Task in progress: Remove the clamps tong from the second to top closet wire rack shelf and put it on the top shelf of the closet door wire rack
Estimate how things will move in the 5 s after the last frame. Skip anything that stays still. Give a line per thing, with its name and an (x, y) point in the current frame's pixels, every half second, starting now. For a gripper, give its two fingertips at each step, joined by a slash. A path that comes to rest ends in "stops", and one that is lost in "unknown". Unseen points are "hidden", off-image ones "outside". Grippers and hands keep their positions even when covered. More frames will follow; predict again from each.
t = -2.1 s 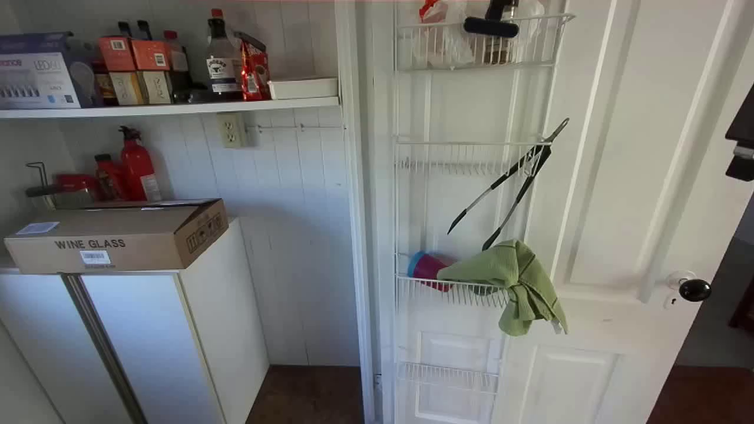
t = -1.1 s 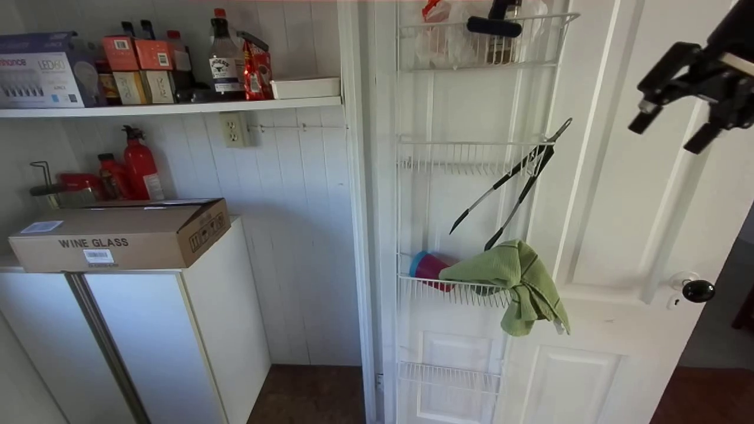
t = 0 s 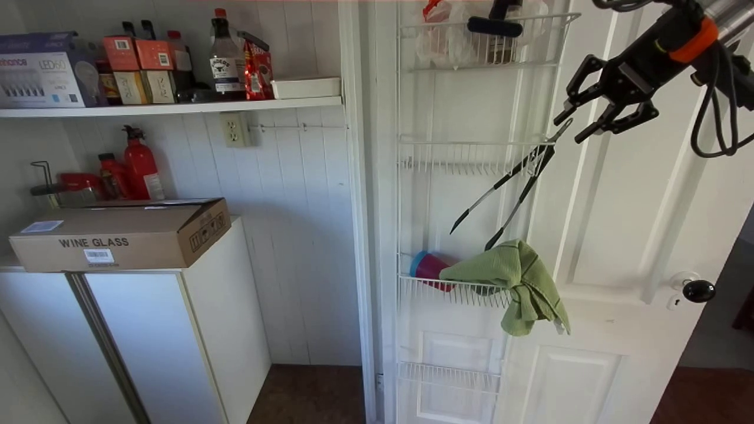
black and silver tongs: (515, 186) (515, 186) (515, 185) (518, 180) (531, 157) (543, 144) (553, 124) (563, 108) (574, 92) (583, 81) (607, 69)
gripper: (575, 142)/(555, 125) (563, 134)/(561, 133) (564, 133)/(562, 132) (566, 128)/(565, 127) (584, 96)/(582, 95) (595, 75)/(594, 74) (609, 48)/(608, 47) (637, 27)/(635, 26) (645, 8)/(643, 7) outside outside

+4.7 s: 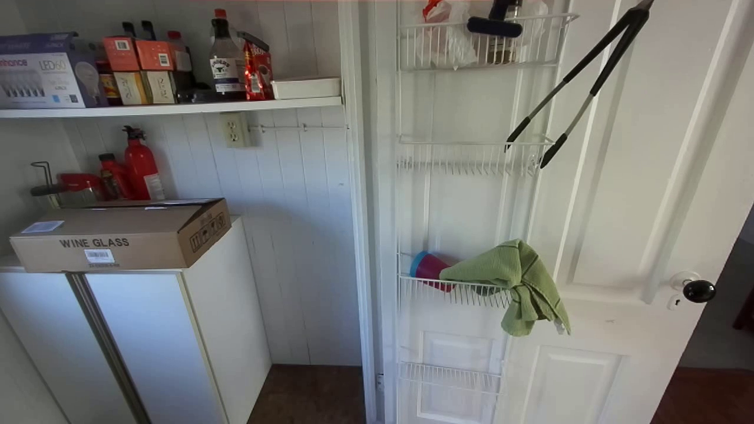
black and silver tongs: (586, 79) (618, 63) (633, 41) (633, 44) (653, 9) (650, 8) (643, 7) (630, 7) (617, 7) (603, 12) (595, 16)

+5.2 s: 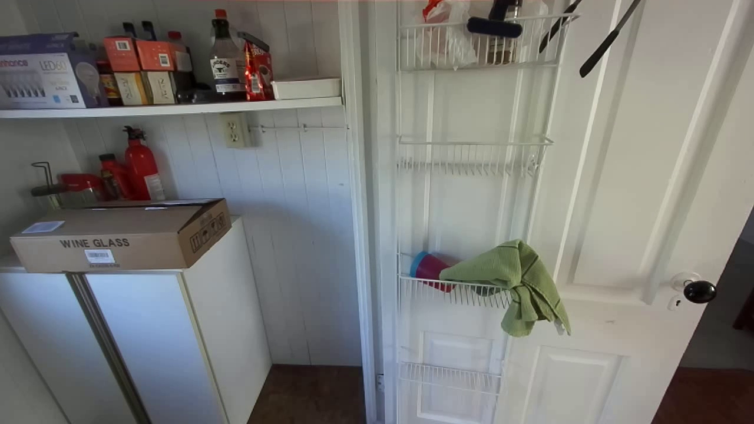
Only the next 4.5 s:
black and silver tongs: (594, 16) (592, 14) (587, 17) (582, 21) (577, 25) (569, 36) (560, 47) (551, 60) (538, 82) (536, 85)

